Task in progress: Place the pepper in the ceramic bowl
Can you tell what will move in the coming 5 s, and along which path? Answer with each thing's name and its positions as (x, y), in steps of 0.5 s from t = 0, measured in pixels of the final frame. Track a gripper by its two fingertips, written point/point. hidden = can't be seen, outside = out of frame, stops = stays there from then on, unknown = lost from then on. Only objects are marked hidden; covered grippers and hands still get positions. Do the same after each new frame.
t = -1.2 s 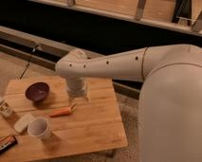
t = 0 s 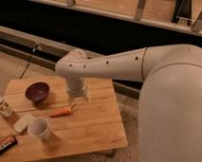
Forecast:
robot's right gripper: (71, 105)/(90, 103) (71, 105)/(90, 103) (71, 105)/(90, 103) (69, 104)/(88, 99) (65, 109)/(80, 96) (63, 108)/(74, 93) (56, 113)/(67, 99) (62, 114)/(69, 100) (62, 118)/(69, 104) (63, 120)/(69, 106) (64, 118)/(68, 108)

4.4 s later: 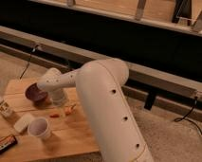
orange pepper: (62, 112) (62, 112) (61, 110) (57, 99) (48, 93) hidden hidden hidden hidden hidden hidden
robot's right gripper: (63, 120)/(69, 106) (64, 119)/(69, 107) (63, 112)/(64, 109) (62, 99)/(62, 98) (52, 94)/(52, 93) (42, 92)/(43, 91) (41, 88)/(41, 87) (42, 89)/(43, 88) (47, 90)/(48, 89) (46, 95)/(48, 90) (40, 99)/(48, 83)

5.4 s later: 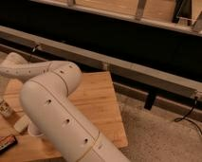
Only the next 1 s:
robot's right gripper: (41, 100)/(50, 83) (41, 100)/(51, 83) (39, 89)/(54, 75)

